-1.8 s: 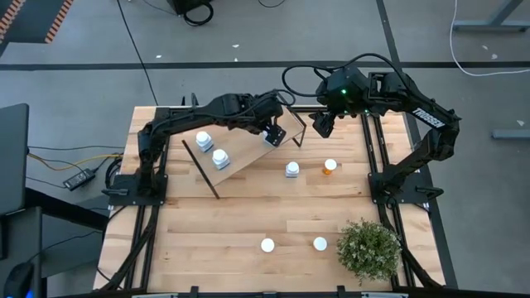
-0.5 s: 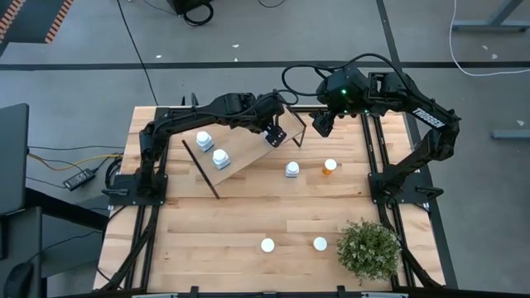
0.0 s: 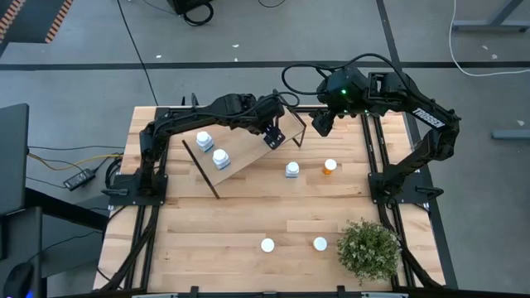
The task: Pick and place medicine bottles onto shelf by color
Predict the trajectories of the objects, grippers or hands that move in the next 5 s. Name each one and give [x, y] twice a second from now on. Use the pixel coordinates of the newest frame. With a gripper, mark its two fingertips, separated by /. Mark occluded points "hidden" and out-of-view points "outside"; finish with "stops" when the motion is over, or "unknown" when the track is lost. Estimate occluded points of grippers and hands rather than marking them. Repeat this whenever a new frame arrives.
robot's left gripper: [265, 123]/[275, 133] [266, 125]/[274, 134] [269, 126]/[276, 134] [251, 128]/[258, 137] [238, 122]/[246, 131] [236, 113]/[244, 123] [232, 114]/[241, 121] [223, 118]/[231, 125] [227, 121]/[235, 129] [224, 120]/[233, 128] [224, 118]/[235, 128]

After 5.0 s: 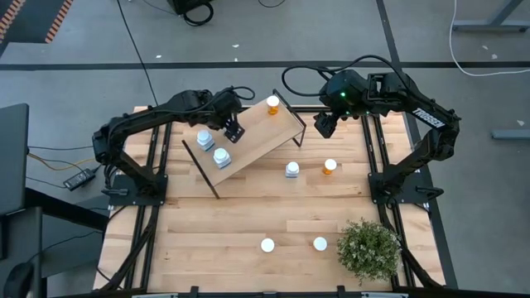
robot's left gripper: [224, 118]/[235, 128] [239, 104]/[251, 114] [278, 136]/[284, 151] [291, 155]/[293, 170] [292, 158]/[294, 173] [293, 160]/[294, 175] [294, 160]/[295, 175] [293, 163]/[294, 177] [293, 165]/[294, 177] [292, 171]/[293, 183] [293, 171]/[295, 183]
robot's right gripper: [315, 118]/[325, 105] [315, 119]/[324, 106] [333, 121]/[342, 107] [344, 114]/[354, 102] [339, 115]/[350, 103] stops

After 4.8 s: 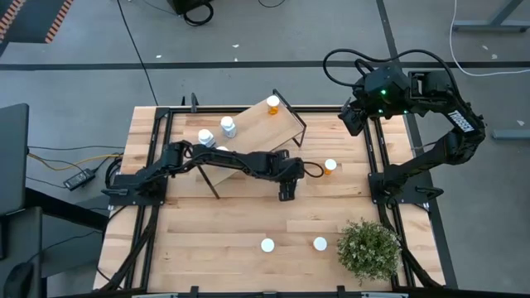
white medicine bottle: hidden hidden hidden hidden hidden hidden [258, 147] hidden hidden hidden [244, 142]
robot's left gripper: [293, 171]/[294, 183] [293, 172]/[295, 182] [298, 166]/[300, 177] [282, 146]/[287, 157] [260, 137]/[267, 147] [251, 134]/[258, 143] [251, 132]/[259, 141] [251, 132]/[258, 142] [253, 124]/[257, 136] [253, 133]/[257, 144] [243, 133]/[248, 143]

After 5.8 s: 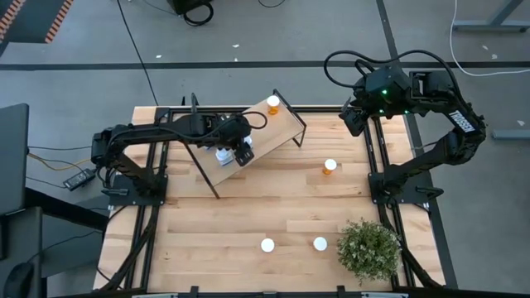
robot's left gripper: [241, 136]/[249, 147] [237, 130]/[247, 142] [227, 138]/[234, 147] [224, 143]/[229, 152] [242, 125]/[249, 134] [254, 131]/[260, 139] [251, 132]/[257, 140] [259, 110]/[266, 118] [259, 119]/[265, 128] [260, 124]/[266, 133] [258, 126]/[264, 134]
robot's right gripper: [339, 116]/[350, 104] [339, 116]/[350, 105] [339, 117]/[350, 105] [339, 117]/[349, 105] [339, 117]/[349, 105] [339, 117]/[350, 105] [339, 117]/[350, 105] [333, 148]/[343, 137] [329, 172]/[340, 159] [326, 171]/[339, 160] [322, 169]/[335, 159]

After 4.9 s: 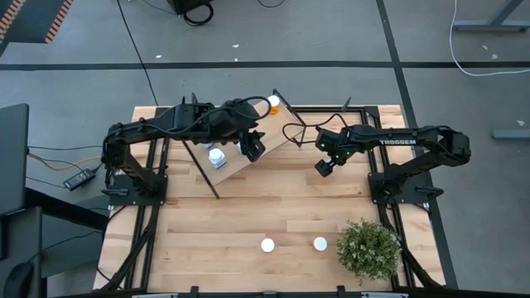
robot's right gripper: [323, 169]/[336, 159] [322, 169]/[334, 160] [323, 169]/[335, 160] [323, 169]/[336, 159] [322, 172]/[334, 163] [323, 173]/[333, 165] [319, 171]/[328, 164] [318, 162]/[326, 153] [323, 175]/[333, 164] [322, 176]/[333, 165] [320, 175]/[330, 166]

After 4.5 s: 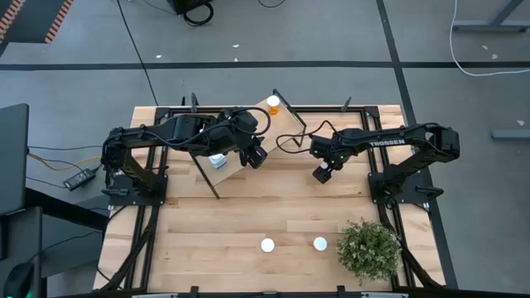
orange pill bottle with white cap: [325, 169] hidden hidden hidden hidden hidden hidden hidden hidden [285, 123] [285, 123]
robot's left gripper: [256, 129]/[264, 137] [256, 129]/[264, 137] [256, 129]/[264, 137] [255, 130]/[263, 138] [246, 126]/[253, 134] [243, 125]/[249, 134] [245, 123]/[251, 132] [247, 122]/[253, 131] [247, 122]/[253, 131] [247, 124]/[254, 132] [252, 157]/[255, 167]
robot's right gripper: [322, 176]/[333, 165] [320, 175]/[330, 166] [318, 174]/[325, 167] [313, 168]/[320, 160] [294, 153]/[301, 143] [282, 132]/[289, 123] [284, 125]/[292, 117] [284, 127]/[292, 119] [284, 127]/[292, 119] [281, 127]/[291, 116] [297, 131]/[305, 119]

